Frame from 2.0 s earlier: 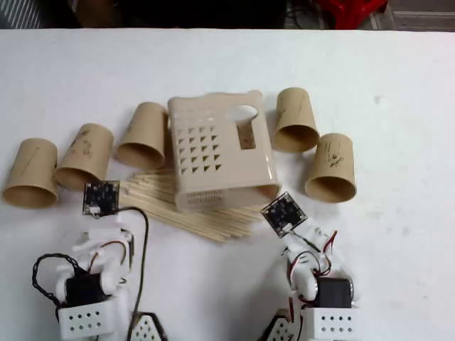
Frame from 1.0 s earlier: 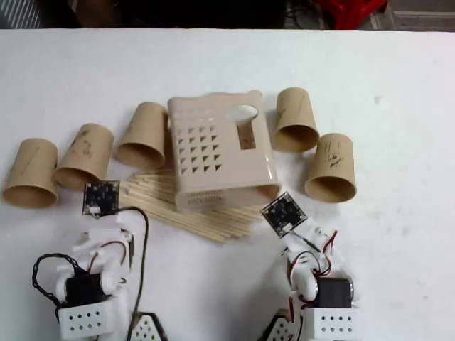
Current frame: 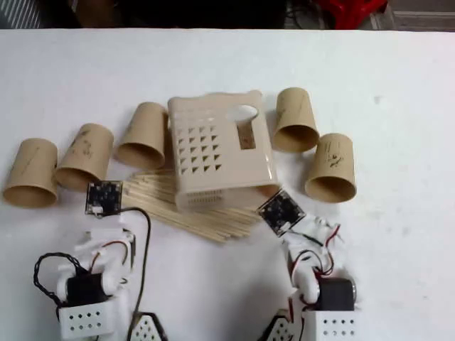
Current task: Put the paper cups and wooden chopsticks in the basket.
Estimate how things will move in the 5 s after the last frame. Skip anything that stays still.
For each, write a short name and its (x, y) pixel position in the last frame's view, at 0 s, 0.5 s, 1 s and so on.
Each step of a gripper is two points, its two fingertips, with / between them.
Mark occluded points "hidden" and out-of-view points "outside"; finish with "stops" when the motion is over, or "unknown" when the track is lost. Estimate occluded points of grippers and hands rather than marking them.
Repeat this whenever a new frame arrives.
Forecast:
beige plastic basket: (223, 151) (223, 151) (223, 151) (223, 151) (223, 151) (223, 151) (223, 151) (223, 151) (226, 151) (233, 149) (236, 149)
brown paper cup: (331, 168) (331, 168) (331, 168) (331, 168) (331, 168) (331, 168) (331, 168) (331, 168) (331, 168) (337, 169) (346, 171)
left gripper: (124, 233)/(117, 232) (121, 234)/(114, 231) (107, 231)/(100, 227) (89, 232)/(80, 228) stops
right gripper: (288, 235)/(297, 229) (283, 187)/(316, 166) (247, 129)/(290, 97) (237, 127)/(270, 106) (247, 126)/(279, 108) (249, 126)/(281, 109) (248, 124)/(279, 115) (249, 125)/(269, 118) (245, 128)/(264, 120) (252, 125)/(269, 119) (259, 122)/(275, 116)

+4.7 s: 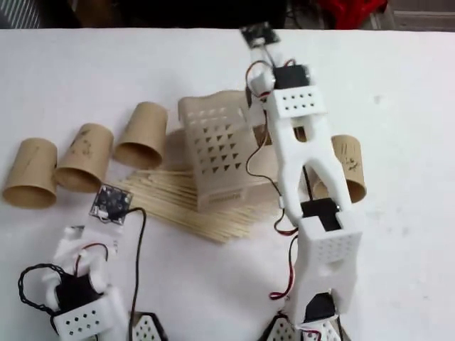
beige plastic basket: (237, 148) (236, 150) (235, 153) (233, 136) (230, 98) (234, 96) (235, 114) (229, 104) (222, 94) (216, 97) (213, 108)
brown paper cup: (341, 170) (349, 171) (357, 173) stops
left gripper: (89, 232)/(80, 228) (89, 232)/(80, 228) (89, 232)/(80, 228) (86, 226)/(78, 223) (91, 202)/(82, 199) (131, 177)/(112, 169) (196, 172)/(154, 151) (192, 151)/(159, 127) (188, 129)/(164, 102) (187, 125)/(164, 94) (187, 131)/(162, 96)
right gripper: (258, 122)/(274, 117) (259, 122)/(275, 116) (260, 121)/(275, 115) (262, 102)/(278, 97) (269, 66)/(287, 63) (274, 61)/(293, 56) (274, 75)/(293, 71) (266, 83)/(285, 78) (258, 91)/(277, 86) (250, 111)/(269, 104) (243, 135)/(262, 125)

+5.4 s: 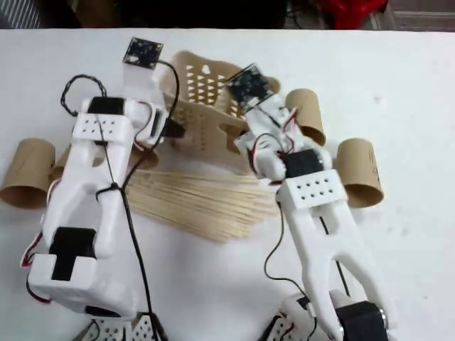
beige plastic basket: (219, 114) (225, 117) (232, 119) (225, 117) (212, 96) (212, 84) (221, 87) stops
brown paper cup: (358, 173) (358, 173) (358, 173) (358, 173) (358, 173) (358, 173) (358, 173) (355, 173) (355, 173) (349, 157) (341, 137)
left gripper: (185, 131)/(163, 96) (168, 97)/(143, 70) (152, 63)/(122, 44) (187, 73)/(166, 66) (174, 82)/(162, 78) (170, 76)/(159, 74) (181, 63)/(164, 61) (168, 40)/(151, 39) (146, 79)/(131, 76) (139, 116)/(125, 113) (136, 148)/(124, 146)
right gripper: (242, 141)/(266, 128) (246, 144)/(274, 127) (250, 146)/(282, 126) (246, 141)/(281, 122) (251, 128)/(291, 110) (278, 123)/(321, 109) (315, 125)/(359, 116) (341, 169)/(388, 147) (349, 191)/(390, 166) (350, 173)/(381, 154) (351, 147)/(372, 135)

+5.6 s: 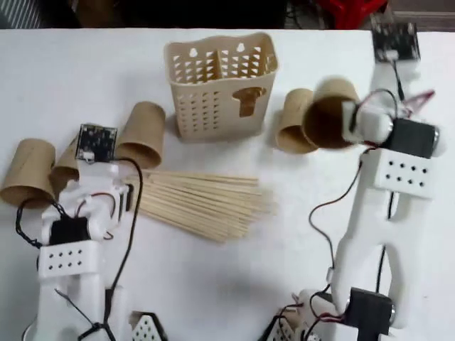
brown paper cup: (332, 114) (267, 59) (247, 60) (250, 60) (246, 58) (245, 70) stops
brown paper cup: (300, 121) (300, 121) (300, 121) (300, 121) (300, 121) (300, 121) (300, 121) (300, 121) (303, 126) (312, 127) (296, 81)
right gripper: (351, 115)/(360, 113) (292, 60)/(302, 57) (269, 53)/(279, 50) (271, 51)/(281, 48) (261, 37)/(295, 31) (302, 81)/(345, 69) (318, 136)/(363, 113) (311, 144)/(355, 115) (315, 137)/(345, 115) (327, 130)/(336, 125) (318, 79)/(332, 75)

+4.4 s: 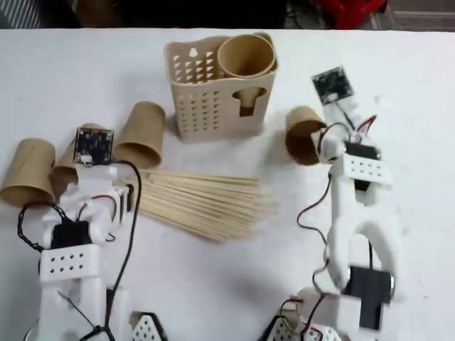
beige plastic basket: (221, 87) (221, 87) (221, 87) (221, 87) (221, 87) (221, 87) (221, 87) (221, 87) (221, 92) (220, 96) (218, 108)
brown paper cup: (245, 70) (245, 70) (245, 70) (245, 70) (245, 70) (245, 70) (245, 70) (245, 70) (246, 76) (246, 82) (245, 95)
brown paper cup: (308, 135) (310, 92) (252, 48) (243, 50) (249, 54) (249, 52) (245, 63) (245, 63) (246, 69) (247, 75) (246, 90)
right gripper: (321, 139)/(330, 133) (331, 92)/(343, 88) (277, 40)/(293, 37) (264, 41)/(277, 39) (262, 45)/(291, 37) (259, 39)/(318, 26) (264, 34)/(318, 23) (269, 49)/(318, 38) (267, 64)/(298, 55) (264, 78)/(278, 73) (264, 88)/(277, 85)

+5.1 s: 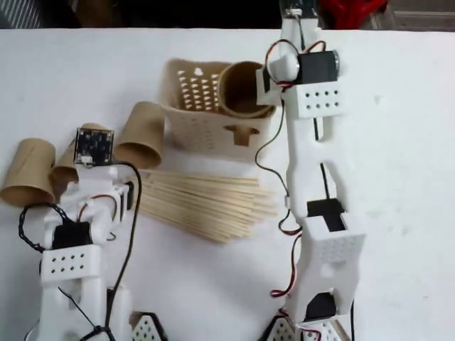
brown paper cup: (245, 98) (245, 94) (256, 97) (265, 99) (267, 98) (265, 98) (256, 100) (247, 103) stops
brown paper cup: (246, 92) (247, 90) (258, 98) (268, 104) (269, 103) (266, 101) (257, 99) (248, 97) stops
left gripper: (132, 185)/(122, 183) (132, 185)/(122, 183) (95, 189)/(80, 183) (64, 193)/(43, 183) (51, 197)/(27, 184) (45, 200)/(18, 186) (47, 203)/(19, 188) (49, 205)/(20, 190) (25, 201)/(2, 188) (25, 201)/(1, 188) (34, 199)/(6, 185)
right gripper: (264, 90)/(277, 87) (260, 92)/(274, 90) (275, 101)/(287, 98) (287, 111)/(298, 107) (287, 121)/(298, 116) (287, 118)/(303, 113) (287, 99)/(314, 91) (287, 79)/(324, 68) (312, 98)/(349, 88) (309, 183)/(336, 169) (301, 223)/(322, 210)

